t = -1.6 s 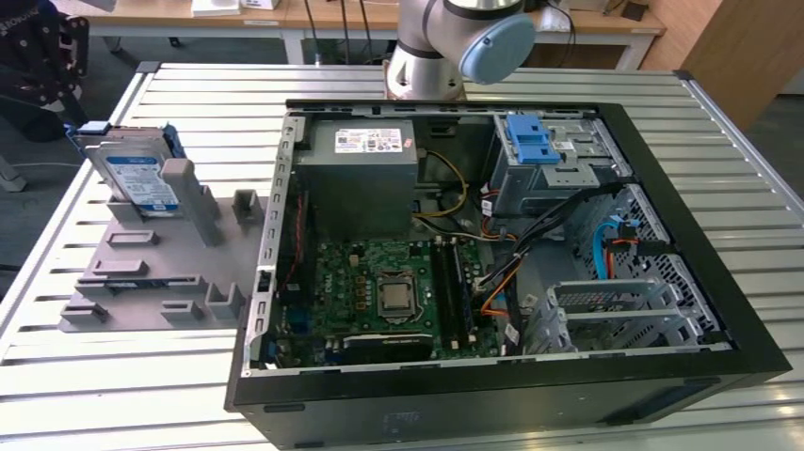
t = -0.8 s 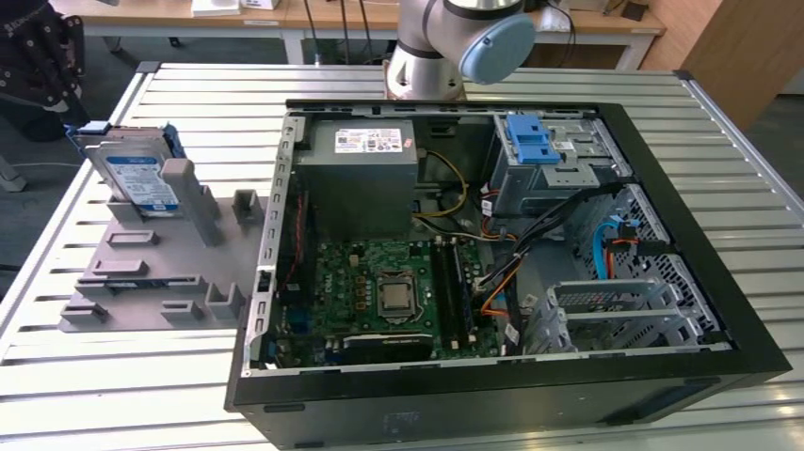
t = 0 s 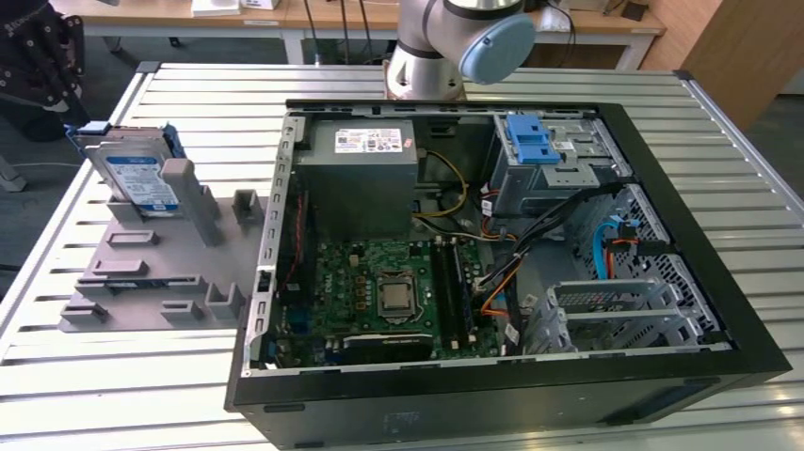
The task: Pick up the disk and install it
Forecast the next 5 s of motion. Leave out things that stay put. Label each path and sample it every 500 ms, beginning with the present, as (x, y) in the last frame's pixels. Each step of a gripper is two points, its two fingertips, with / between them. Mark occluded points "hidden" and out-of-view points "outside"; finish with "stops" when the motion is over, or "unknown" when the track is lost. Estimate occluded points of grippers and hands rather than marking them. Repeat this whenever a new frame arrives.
black robot gripper: (79, 128)/(84, 123) (76, 131)/(89, 116) (73, 134)/(94, 110) (77, 140)/(98, 114) (78, 141)/(99, 115) (79, 143)/(100, 116) (81, 147)/(102, 119) stops

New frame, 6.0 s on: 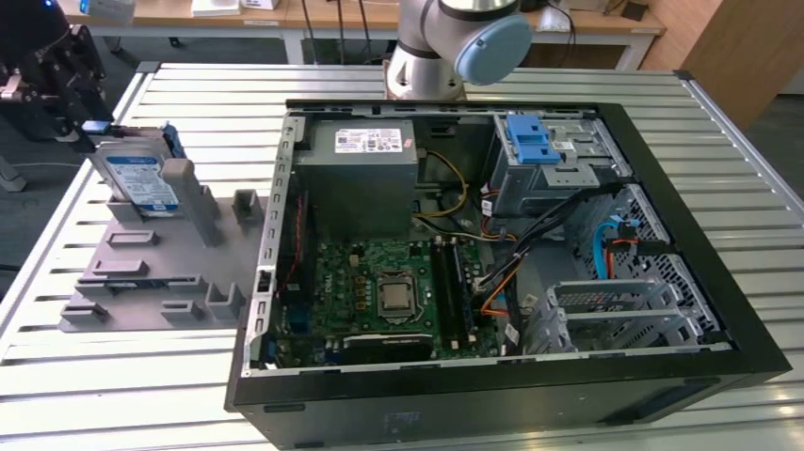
black robot gripper: (88, 153)/(108, 127) (92, 156)/(111, 130) (94, 160)/(114, 134) (95, 163)/(115, 136) (96, 165)/(116, 138) (98, 166)/(117, 139) (99, 167)/(117, 140) stops

